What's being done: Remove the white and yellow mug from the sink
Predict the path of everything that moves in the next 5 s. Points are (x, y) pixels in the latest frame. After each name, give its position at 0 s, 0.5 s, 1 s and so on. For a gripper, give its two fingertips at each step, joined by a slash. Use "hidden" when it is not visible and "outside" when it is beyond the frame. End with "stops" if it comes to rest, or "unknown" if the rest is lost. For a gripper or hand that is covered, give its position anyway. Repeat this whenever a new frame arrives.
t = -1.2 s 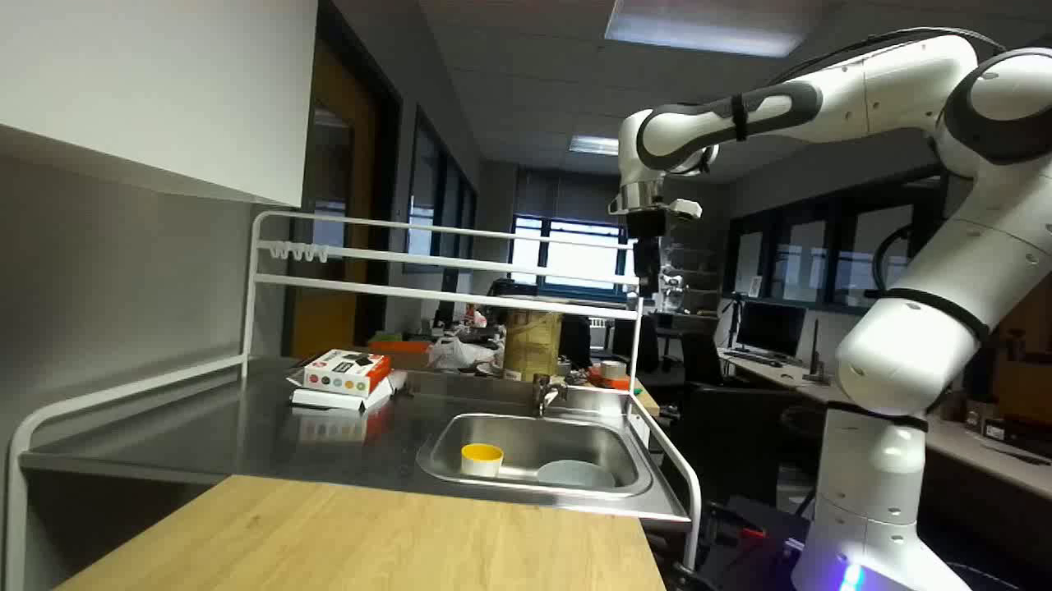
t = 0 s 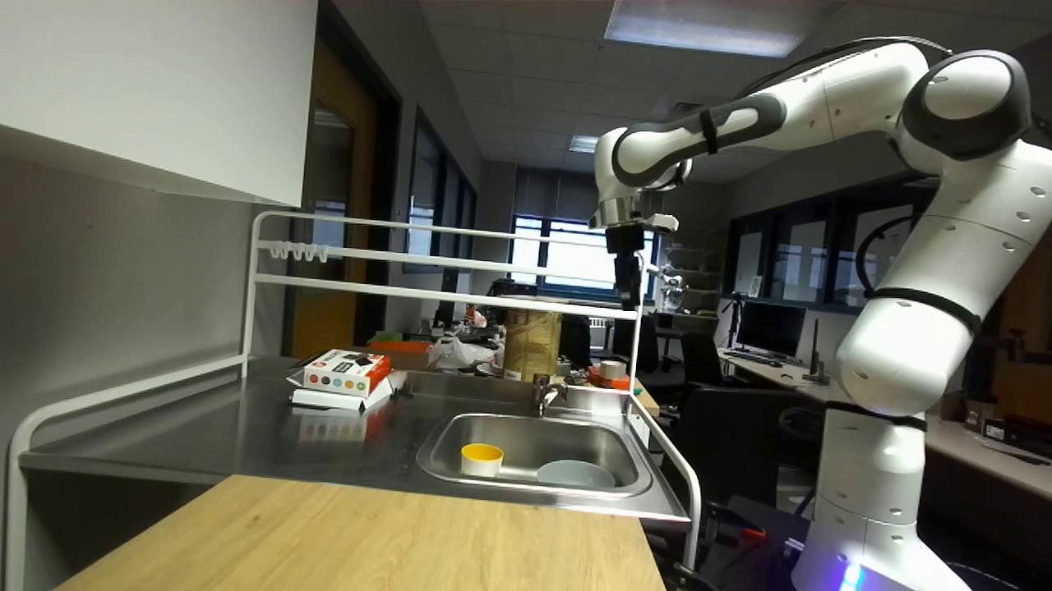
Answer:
gripper: (636, 304)/(629, 310) (574, 328)/(566, 334) (530, 349)/(521, 351) (524, 351)/(514, 353) (527, 379)/(506, 377) (531, 432)/(502, 434) (519, 424)/(487, 429) (526, 421)/(493, 427) (524, 425)/(489, 431) (516, 452)/(478, 458) (508, 458)/(480, 463)

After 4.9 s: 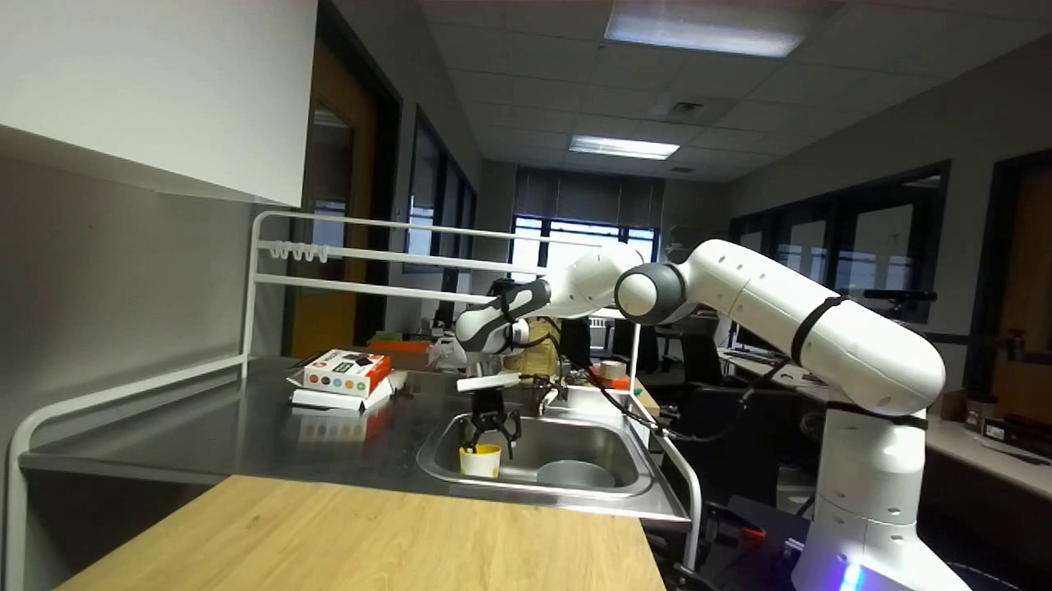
white and yellow mug: (480, 473) (475, 472) (472, 457) (470, 435) (462, 416) (439, 405) (416, 394) (407, 399) (401, 406) (395, 413) (404, 413)
gripper: (512, 457)/(478, 463) (499, 460)/(487, 462) (488, 458)/(485, 459) (487, 434)/(484, 434) (487, 401)/(484, 401) (470, 375)/(467, 375) (439, 376)/(436, 376) (418, 406)/(415, 405) (416, 404)/(413, 404) (417, 402)/(415, 402) (428, 401)/(423, 402)

